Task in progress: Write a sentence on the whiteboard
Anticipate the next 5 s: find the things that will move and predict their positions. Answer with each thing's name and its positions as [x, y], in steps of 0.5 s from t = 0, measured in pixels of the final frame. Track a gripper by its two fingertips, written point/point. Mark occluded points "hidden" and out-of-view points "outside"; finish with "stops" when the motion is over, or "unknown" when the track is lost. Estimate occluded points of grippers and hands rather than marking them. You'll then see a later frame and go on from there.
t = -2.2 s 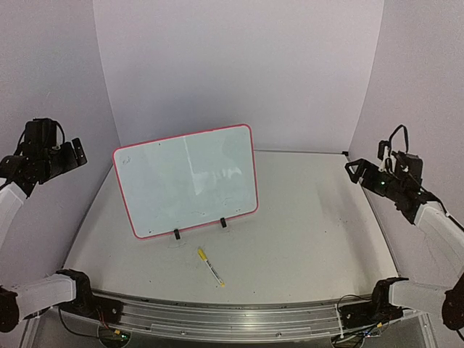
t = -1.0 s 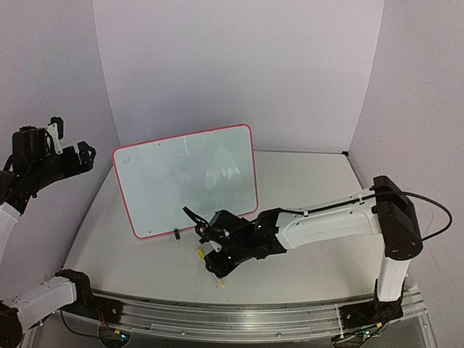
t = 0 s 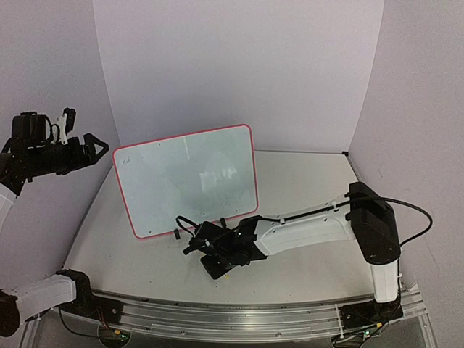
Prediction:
white marker: [215, 265] [202, 233] [189, 203] [190, 203] [193, 201] [196, 178] [193, 154] stops
yellow marker cap: [202, 253] [186, 217] [172, 183] [173, 183] [176, 181] [176, 164] [168, 145] [168, 146] stops
left gripper: [108, 147]/[99, 154] [132, 158]/[120, 168] [158, 168]/[144, 180] [175, 172]/[166, 181] [180, 175]/[176, 180] [179, 158]/[176, 163] [170, 139]/[167, 146] stops
right gripper: [205, 260]/[209, 267] [197, 230]/[197, 236] [188, 202]/[186, 207] [189, 201]/[187, 206] [189, 197]/[184, 206] [190, 172]/[187, 179] [184, 154]/[182, 159] [183, 144]/[181, 150] [180, 146]/[178, 151] [182, 146]/[181, 152] [182, 149]/[181, 154]

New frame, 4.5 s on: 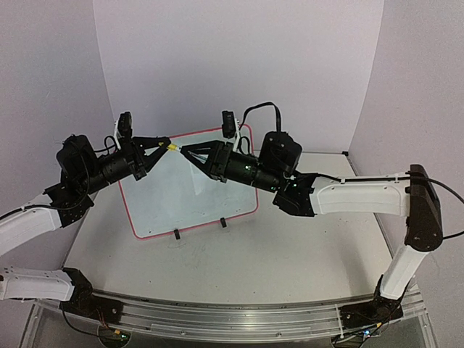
white marker: [195, 155] [194, 157] [193, 163] [200, 167] [226, 161] [244, 160] [241, 168] [240, 171] [242, 173] [240, 176] [228, 177]
yellow marker cap: [167, 146] [166, 148] [165, 154] [159, 154] [158, 174] [170, 225] [178, 252] [199, 271] [216, 275] stops
left gripper: [170, 140]/[167, 147] [169, 142]/[166, 149] [167, 148]/[165, 155] [161, 149]/[159, 156] [162, 169]/[159, 175] [175, 221]/[173, 225] [184, 250]/[181, 254] [189, 250]/[179, 255] [195, 207]/[179, 214] [162, 161]/[146, 170] [133, 133]/[119, 142]
right gripper: [182, 146]/[181, 152] [182, 149]/[181, 154] [181, 156]/[180, 160] [191, 161]/[190, 166] [220, 157]/[218, 162] [236, 156]/[235, 161] [234, 164]/[233, 168] [233, 167]/[232, 171] [235, 169]/[234, 174] [232, 173]/[232, 177] [221, 175]/[221, 179]

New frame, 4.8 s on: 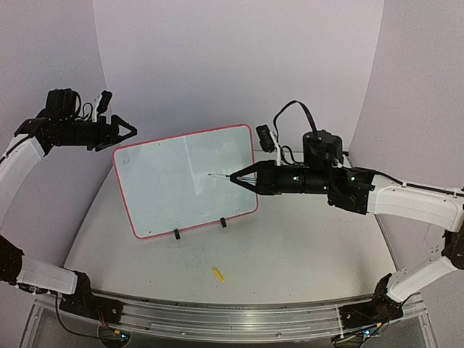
white marker: [237, 178] [209, 175] [183, 175] [168, 176] [165, 175] [167, 181] [162, 178] [153, 170] [152, 170] [154, 177] [157, 189]
left gripper: [136, 131]/[120, 140] [125, 138]/[117, 145] [120, 146]/[117, 151] [121, 153]/[120, 156] [121, 157]/[120, 160] [123, 163]/[123, 166] [125, 165]/[124, 168] stops
right gripper: [231, 175]/[230, 180] [203, 173]/[203, 178] [176, 173]/[176, 178] [161, 175]/[161, 179] [159, 174]/[159, 178] [161, 179]/[161, 184] [155, 176]/[155, 180] [146, 169]/[146, 173] [146, 168]/[146, 172] [148, 176]/[148, 180] [150, 187]/[150, 192]

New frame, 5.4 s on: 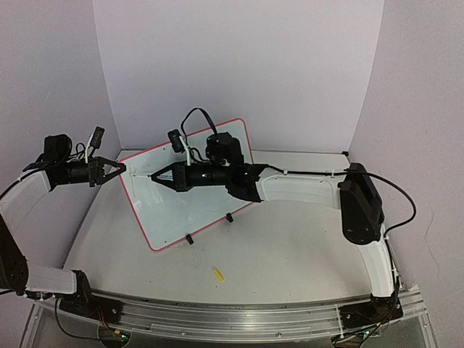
white marker: [157, 177] [156, 164] [152, 172] [155, 177] [161, 180] [163, 185] [159, 191] [158, 193] [160, 192] [164, 175] [165, 178]
right gripper: [152, 175]/[152, 180] [148, 162]/[148, 166] [146, 170]/[146, 174] [148, 175]/[148, 179] [155, 178]/[155, 182] [155, 183]/[155, 187] [152, 189]/[152, 193] [151, 191]/[151, 196] [153, 190]/[153, 194] [157, 173]/[157, 177] [157, 175]/[157, 180]

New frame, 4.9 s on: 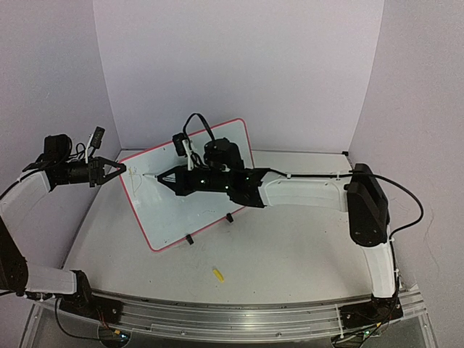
white marker: [165, 178] [165, 178] [168, 184] [170, 188] [170, 187] [169, 182] [170, 177] [178, 175] [185, 174] [188, 173] [184, 175]
right gripper: [157, 175]/[157, 180] [158, 175]/[158, 179] [161, 181]/[161, 185] [163, 186]/[163, 191] [163, 185]/[163, 189] [163, 179]/[162, 183] [164, 174]/[163, 178] [171, 172]/[171, 177] [178, 171]/[178, 176] [181, 171]/[181, 175] [177, 172]/[177, 177]

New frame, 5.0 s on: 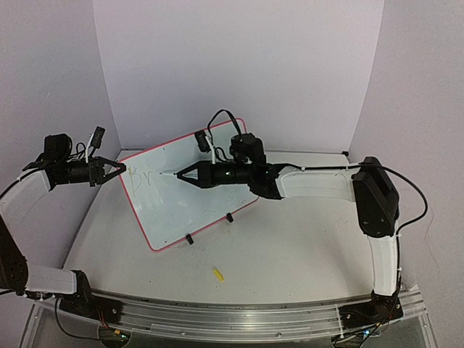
white marker: [183, 175] [182, 175] [181, 177] [183, 177] [183, 172] [181, 172] [182, 181] [186, 186] [193, 178] [191, 169] [188, 171]
right gripper: [177, 173]/[177, 177] [175, 173]/[175, 178] [174, 175]/[174, 179] [178, 174]/[177, 179] [177, 169]/[176, 173] [174, 169]/[173, 174] [175, 179]/[175, 183] [180, 184]/[180, 188] [186, 175]/[186, 179] [185, 166]/[184, 170] [181, 168]/[180, 172]

